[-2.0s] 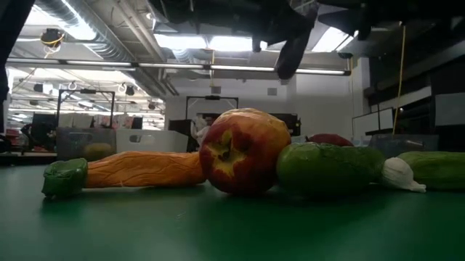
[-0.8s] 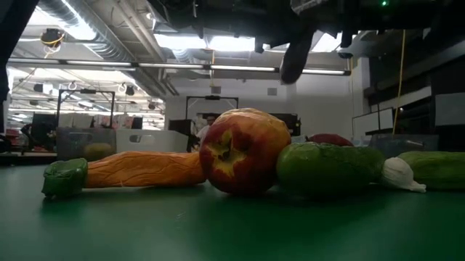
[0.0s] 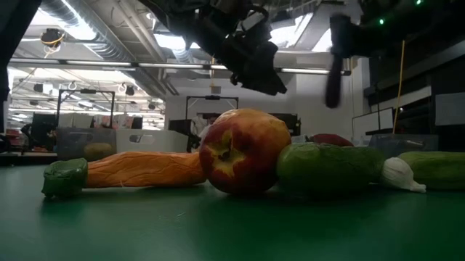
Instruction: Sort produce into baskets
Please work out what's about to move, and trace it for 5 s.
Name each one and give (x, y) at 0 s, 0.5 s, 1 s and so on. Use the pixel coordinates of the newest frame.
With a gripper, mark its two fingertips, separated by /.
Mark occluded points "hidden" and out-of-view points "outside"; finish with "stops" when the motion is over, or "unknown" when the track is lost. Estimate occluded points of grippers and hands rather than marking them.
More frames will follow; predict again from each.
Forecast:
slender dark eggplant: (335, 71) (365, 78) (376, 109) (386, 126) hidden hidden hidden hidden hidden hidden hidden
robot's left gripper: (277, 94)/(286, 92) (273, 99)/(282, 97) (269, 105)/(277, 103) (268, 105)/(277, 104) (270, 104)/(277, 102) (229, 41)/(212, 22) (245, 38)/(237, 18) (246, 47)/(246, 24) (243, 82)/(265, 62) (266, 45)/(295, 5) (273, 33)/outside
robot's right gripper: (334, 58)/(339, 60) (358, 66)/(364, 65) (363, 102)/(369, 103) (373, 121)/(379, 121) (370, 125)/(386, 124) (363, 117)/(380, 119) (342, 103)/(354, 110) (328, 73)/(331, 89) (323, 75)/(326, 89) (323, 75)/(327, 90) (326, 79)/(329, 93)

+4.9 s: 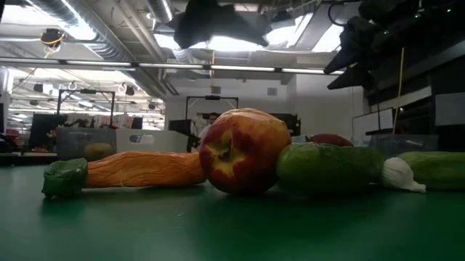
red-yellow apple: (245, 152) (245, 152) (245, 152) (245, 152) (245, 152) (245, 152) (257, 151) (273, 151) (313, 104) (364, 39) hidden
smooth green cucumber: (331, 169) (331, 169) (331, 169) (331, 169) (331, 169) (331, 169) (345, 170) (362, 171) stops
white garlic bulb: (399, 175) (399, 175) (399, 175) (399, 175) (399, 175) (399, 175) (411, 176) (425, 179) stops
ridged green gourd: (436, 170) (436, 170) (436, 170) (436, 170) (436, 170) (436, 170) (440, 170) (445, 170) stops
robot's left gripper: (267, 46)/(294, 3) outside outside outside (236, 26)/outside (206, 95)/(261, 57) (223, 152)/(289, 130) (234, 180)/(298, 167) (243, 173)/(293, 163) (323, 63)/(368, 25) (411, 26)/outside
robot's right gripper: (326, 79)/(329, 93) (326, 79)/(329, 92) (325, 78)/(328, 91) (326, 79)/(328, 92) (326, 79)/(328, 92) (326, 79)/(328, 92) (329, 81)/(330, 94) (329, 82)/(331, 94) (330, 82)/(331, 95) (335, 70)/(333, 85) (358, 28)/(351, 49)

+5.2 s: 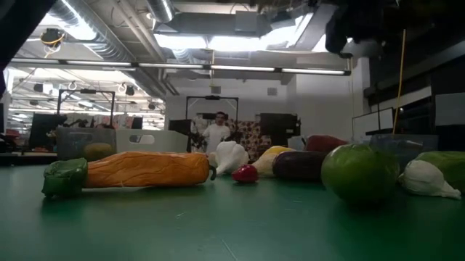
robot's left gripper: (435, 14)/outside outside outside outside outside outside outside outside outside outside outside
robot's right gripper: (376, 7)/(363, 32) outside/(383, 20) (400, 1)/(386, 27) (399, 1)/(386, 28) (432, 9)/(419, 30) outside outside outside outside outside outside

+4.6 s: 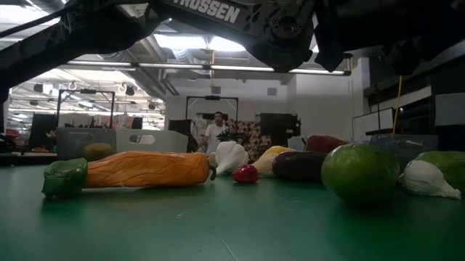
robot's left gripper: outside outside outside (461, 28)/outside (461, 26)/outside (457, 7)/outside outside outside outside outside outside
robot's right gripper: outside outside outside outside/(435, 1) outside outside outside outside outside/(382, 2) outside/(412, 11) outside/(392, 16)

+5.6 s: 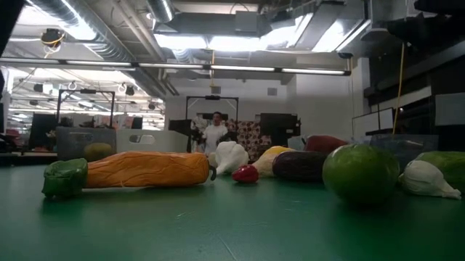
red-yellow apple: hidden hidden (214, 1) (246, 5) (285, 10) (317, 14) (318, 11) (318, 9) (343, 17) (367, 25) (387, 32)
robot's left gripper: outside outside (190, 13)/(206, 4) (291, 36)/(299, 8) (313, 36)/(326, 7) (329, 41)/(345, 14) (329, 35)/(346, 8) (328, 35)/(346, 9) (327, 38)/(345, 10) (335, 63)/(363, 29) (325, 87)/(353, 56)
robot's right gripper: (419, 14)/(393, 37) (424, 10)/(397, 37) (424, 6)/(394, 33) outside/(373, 4) outside outside outside outside outside outside (409, 16)/(409, 16)

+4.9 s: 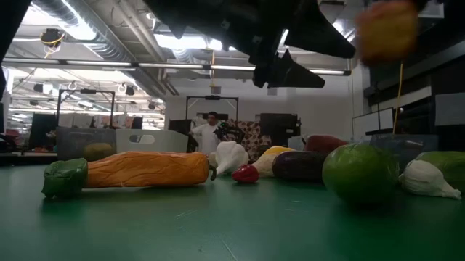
robot's left gripper: (326, 85)/(353, 56) (320, 92)/(353, 54) (315, 97)/(347, 62) (314, 79)/(344, 39) (242, 9)/outside (200, 77)/(224, 51) (221, 63)/(238, 29) (268, 80)/(288, 50) outside (171, 30)/outside (286, 87)/(310, 60)
robot's right gripper: (381, 8)/(381, 8) outside outside outside outside outside/(427, 7) (399, 49)/(375, 66) (388, 58)/(369, 69) (374, 80)/(358, 85) (362, 69)/(349, 79) (368, 65)/(354, 78)

